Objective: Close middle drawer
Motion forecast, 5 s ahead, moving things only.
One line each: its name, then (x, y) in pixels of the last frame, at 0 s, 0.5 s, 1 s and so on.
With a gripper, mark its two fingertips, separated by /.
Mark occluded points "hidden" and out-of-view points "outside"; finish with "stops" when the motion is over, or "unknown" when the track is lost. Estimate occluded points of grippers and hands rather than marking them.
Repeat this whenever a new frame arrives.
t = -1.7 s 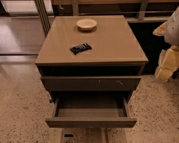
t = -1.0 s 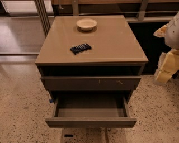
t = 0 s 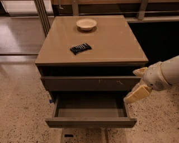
robot gripper: (133, 72)/(125, 101) (129, 80)/(126, 91) (126, 88)/(125, 92) (124, 97)/(123, 100) (115, 113)/(114, 115) (115, 112)/(114, 114) (112, 117)/(112, 118) (110, 123)/(109, 125) (109, 127)/(108, 129) (108, 129)/(108, 131) (108, 126)/(108, 128)

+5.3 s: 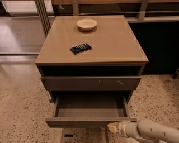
gray drawer: (91, 110) (91, 108) (91, 106) (91, 104) (91, 101) (91, 100) (91, 99) (91, 98) (91, 97) stops
robot gripper: (108, 124)/(108, 126) (107, 122)/(107, 123) (106, 119)/(106, 121) (105, 117)/(105, 118) (105, 114)/(105, 116) (104, 112)/(104, 114) (105, 110)/(104, 111) (106, 109)/(105, 110) (107, 108)/(106, 109) (106, 107)/(106, 108) (104, 107)/(103, 108)

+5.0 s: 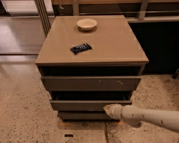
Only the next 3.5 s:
robot gripper: (104, 107)/(103, 108) (105, 105)/(104, 106) (104, 103)/(103, 104) (104, 105)/(104, 106) (107, 109)/(107, 110) (107, 109)/(106, 110) (107, 109)/(106, 110) (110, 107)/(103, 113)

